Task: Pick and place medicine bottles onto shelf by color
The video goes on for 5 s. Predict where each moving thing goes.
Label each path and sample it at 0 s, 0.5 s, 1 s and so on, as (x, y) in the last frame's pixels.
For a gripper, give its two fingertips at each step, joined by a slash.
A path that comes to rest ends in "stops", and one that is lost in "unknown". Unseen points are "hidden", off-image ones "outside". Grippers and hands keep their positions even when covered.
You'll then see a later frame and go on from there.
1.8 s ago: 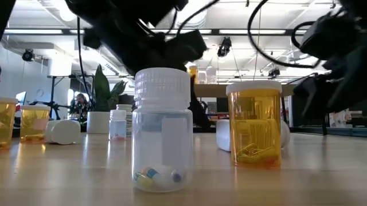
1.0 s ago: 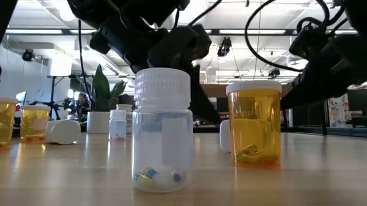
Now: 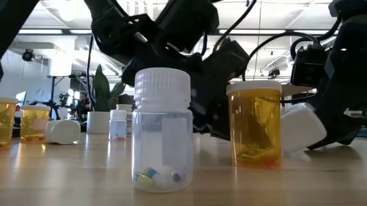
white melatonin bottle with blue label: (292, 131) (301, 119) (310, 110) (318, 105) (313, 116) (306, 117) (303, 117) (298, 118) (293, 119) (289, 119) (285, 118)
amber pill bottle with white cap: (255, 124) (260, 124) (264, 124) stops
robot's left gripper: (270, 143)/(270, 143) (272, 133)/(272, 133) (220, 127)/(220, 127) (213, 99)/(213, 99) (190, 115)/(190, 115) (167, 127)/(167, 127) (183, 114)/(183, 114) (182, 115)/(182, 115) (184, 113)/(184, 113) stops
robot's right gripper: (316, 119)/(307, 146) (303, 107)/(292, 131) (306, 113)/(293, 126) (328, 108)/(301, 106) (334, 125)/(293, 117) (366, 99)/(347, 102) (333, 110)/(330, 114) (321, 99)/(321, 99) (322, 113)/(312, 108) (301, 122)/(286, 117) (286, 110)/(267, 108)

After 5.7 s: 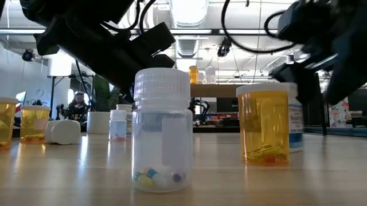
white melatonin bottle with blue label: (280, 118) (281, 117) (279, 109) (261, 71) (243, 57) (241, 74) (250, 77) stops
robot's left gripper: (186, 113)/(186, 113) (186, 113)/(186, 113) (187, 111)/(187, 112) (187, 111)/(187, 111) (188, 110)/(189, 110) (190, 108)/(190, 108) (191, 108)/(191, 108) (190, 108)/(191, 108) (191, 84)/(191, 84) (157, 13)/(157, 13) (116, 80)/(122, 80)
robot's right gripper: (329, 101)/(294, 111) (314, 89)/(288, 99) (288, 97)/(273, 101) (258, 39)/(255, 43) (240, 53)/(242, 55) (240, 70)/(241, 73) (251, 70)/(252, 71) (260, 71)/(262, 72) (259, 57)/(261, 60) (267, 57)/(266, 62) (289, 90)/(287, 93)

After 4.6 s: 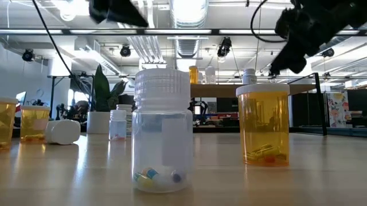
white melatonin bottle with blue label: (124, 120) (129, 120) (134, 120) hidden hidden hidden (212, 120) (205, 120) (210, 119) (206, 120) (206, 120)
small clear pill bottle: (118, 125) (118, 125) (118, 125) (118, 125) (112, 125) (98, 125) stops
robot's left gripper: (146, 26)/(147, 26) (111, 87)/(117, 88) (117, 115)/(117, 115) (125, 116)/(125, 116) (154, 108)/(154, 108) (148, 116)/(148, 116) (203, 110)/(203, 110) (196, 97)/(196, 97) (198, 115)/(198, 115) (184, 117)/(184, 117) (186, 111)/(186, 111)
robot's right gripper: (272, 65)/(271, 70) (288, 89)/(285, 92) (285, 87)/(282, 90) (285, 87)/(282, 90) (280, 89)/(277, 92) (239, 96)/(233, 100) (223, 97)/(221, 99) (207, 102)/(210, 105) (229, 98)/(231, 97) (215, 103)/(218, 102) (198, 102)/(204, 105)

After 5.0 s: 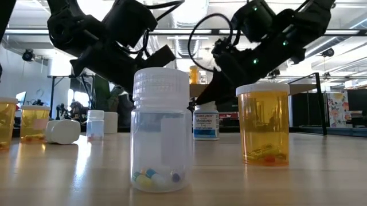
white melatonin bottle with blue label: hidden hidden (249, 79) (249, 79) (249, 79) (249, 79) hidden hidden hidden (266, 79) (266, 79)
white melatonin bottle with blue label: (206, 120) (217, 110) (256, 64) (257, 66) (252, 75) stops
robot's right gripper: (198, 102)/(204, 105) (210, 91)/(212, 93) (253, 41)/(254, 43) (249, 61)/(250, 63) (248, 59)/(249, 62) (247, 66)/(249, 66) (253, 66)/(253, 67) (255, 63)/(255, 63) (255, 71)/(255, 71) (263, 63)/(264, 63) (248, 56)/(248, 56)

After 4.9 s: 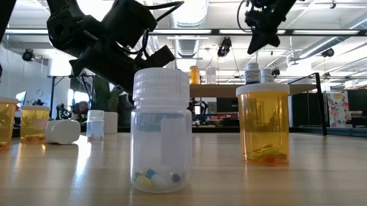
white melatonin bottle with blue label: (252, 75) (257, 75) (268, 76) (275, 76) (275, 76) (275, 76) (275, 76) (275, 76) hidden hidden hidden
white melatonin bottle with blue label: (63, 132) (63, 132) (63, 132) (63, 132) (63, 132) (63, 132) hidden (248, 134) (248, 134) (257, 134) (286, 101)
robot's left gripper: (186, 112)/(186, 112) (186, 112)/(186, 112) (186, 112)/(186, 112) (186, 112)/(186, 112) (157, 40)/(157, 40) (64, 104)/(64, 104) (146, 107)/(146, 107) (191, 82)/(191, 82) (192, 112)/(192, 112) (217, 143)/(217, 143) (221, 92)/(221, 92)
robot's right gripper: (249, 53)/(249, 53) (251, 65)/(251, 65) (268, 63)/(268, 63) (268, 56)/(268, 56) (260, 36)/(260, 36) (270, 55)/(270, 55) (273, 46)/(273, 46) (305, 92)/(303, 94) (294, 100)/(275, 108) (269, 130)/(254, 131) (300, 142)/(281, 137)

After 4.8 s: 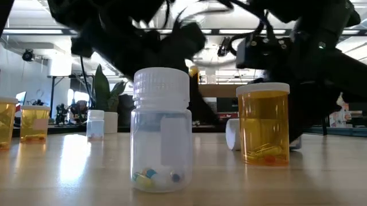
white melatonin bottle with blue label: (264, 134) (319, 50) (333, 3) (308, 26) (283, 48) (252, 105) (256, 116) (256, 116) (266, 84) (277, 51) (283, 62)
robot's left gripper: (220, 123)/(220, 123) (251, 44)/(252, 47) outside outside (310, 16)/(322, 13) (247, 107)/(255, 107) (250, 116)/(262, 114) (218, 111)/(227, 113) (217, 107)/(231, 109) (223, 93)/(239, 91) (231, 75)/(248, 71)
robot's right gripper: (276, 150)/(260, 143) (336, 52)/(298, 69) outside/(304, 5) outside/(300, 5) (336, 17)/(287, 51) (293, 81)/(281, 85) (282, 100)/(275, 101) (258, 94)/(255, 97) (245, 101)/(244, 101) (268, 39)/(268, 40) (274, 54)/(276, 54)

